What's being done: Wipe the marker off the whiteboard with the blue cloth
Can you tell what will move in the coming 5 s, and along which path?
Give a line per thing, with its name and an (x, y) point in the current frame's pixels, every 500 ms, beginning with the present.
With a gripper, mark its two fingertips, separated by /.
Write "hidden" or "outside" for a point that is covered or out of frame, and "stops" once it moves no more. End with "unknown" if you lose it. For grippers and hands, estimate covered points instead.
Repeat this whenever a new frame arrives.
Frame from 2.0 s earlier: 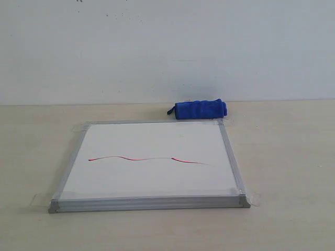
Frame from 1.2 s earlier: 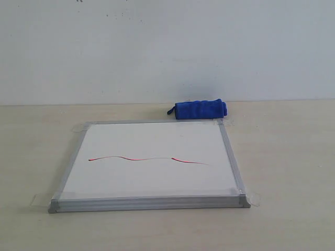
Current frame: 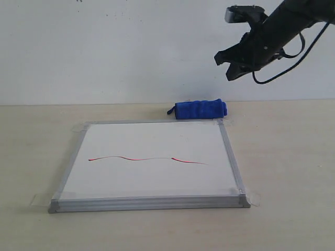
robot's right gripper: (227, 78)/(227, 78) (203, 111)/(207, 109) (201, 107)/(204, 100) (205, 99)/(206, 95) (203, 103)/(204, 100) (193, 92)/(195, 86) (198, 115)/(200, 99) (200, 111)/(201, 94) (201, 118)/(201, 99) (197, 119)/(198, 96) (195, 119)/(197, 97)

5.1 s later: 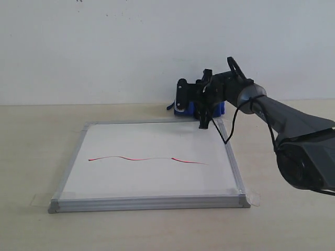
rolled blue cloth: (199, 107) (199, 107) (205, 98) (209, 92) (202, 104) (210, 139) (214, 160) (211, 166) (202, 165) (191, 163) (207, 153)
robot's right gripper: (195, 119)/(196, 97) (195, 113)/(196, 108) (196, 95)/(198, 91) (206, 96)/(209, 93) (195, 102)/(199, 100) (206, 141)/(210, 139) (202, 155)/(214, 148) (202, 166)/(221, 153) (198, 165)/(204, 160) (184, 160)/(191, 155) (194, 154)/(200, 148)

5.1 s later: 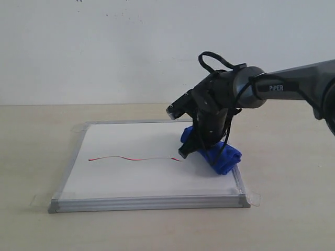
rolled blue cloth: (211, 150) (167, 164) (190, 148) (172, 155) (153, 163) (160, 157) (173, 148) (164, 147) (151, 151) (154, 149) (150, 148)
robot's right gripper: (203, 151)/(209, 145) (155, 167)/(162, 162) (179, 151)/(185, 146) (151, 159)/(157, 154) (152, 159)/(158, 154) (178, 149)/(185, 144) (142, 160)/(149, 155) (154, 147)/(161, 142) (136, 141)/(143, 137) (142, 151)/(149, 148) (117, 161)/(125, 157)

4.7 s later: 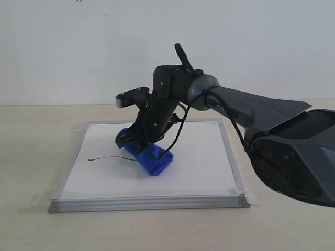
rolled blue cloth: (144, 151) (153, 146) (119, 157) (115, 157) (126, 151) (139, 140) (126, 138) (115, 138) (109, 144) (96, 155) (107, 148)
robot's right gripper: (133, 154)/(141, 150) (146, 149)/(153, 145) (110, 159)/(117, 155) (135, 148)/(142, 144) (103, 160)/(111, 155) (130, 145)/(137, 140) (108, 150)/(116, 146) (106, 133)/(114, 130) (102, 144)/(110, 141) (99, 152)/(107, 148) (76, 161)/(84, 156)

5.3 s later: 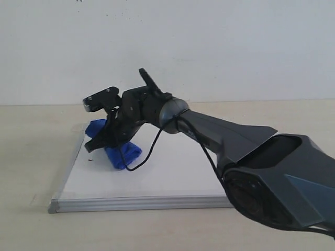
rolled blue cloth: (114, 144) (97, 147) (101, 144) (103, 144) (103, 145) (116, 141) (111, 146) (111, 146) (121, 143) (119, 142) (119, 148)
robot's right gripper: (105, 145)/(112, 141) (79, 151)/(87, 146) (97, 143)/(104, 139) (81, 155)/(88, 150) (92, 152)/(99, 146) (111, 144)/(118, 139) (105, 149)/(112, 144) (84, 159)/(92, 153) (118, 145)/(125, 140) (105, 134)/(112, 127) (100, 147)/(107, 139)

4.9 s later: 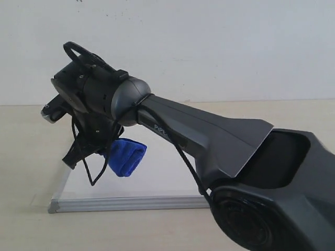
rolled blue cloth: (115, 149) (136, 145) (156, 142) (186, 137) (243, 129) (254, 134) (247, 150) (250, 152) (253, 154) (254, 156) (253, 158)
robot's right gripper: (102, 150)/(110, 143) (95, 145)/(103, 136) (113, 158)/(120, 149) (175, 131)/(183, 125) (234, 122)/(243, 119) (241, 133)/(251, 132) (237, 147)/(247, 146) (238, 151)/(247, 150) (233, 150)/(257, 148) (230, 152)/(257, 148) (227, 154)/(254, 150)

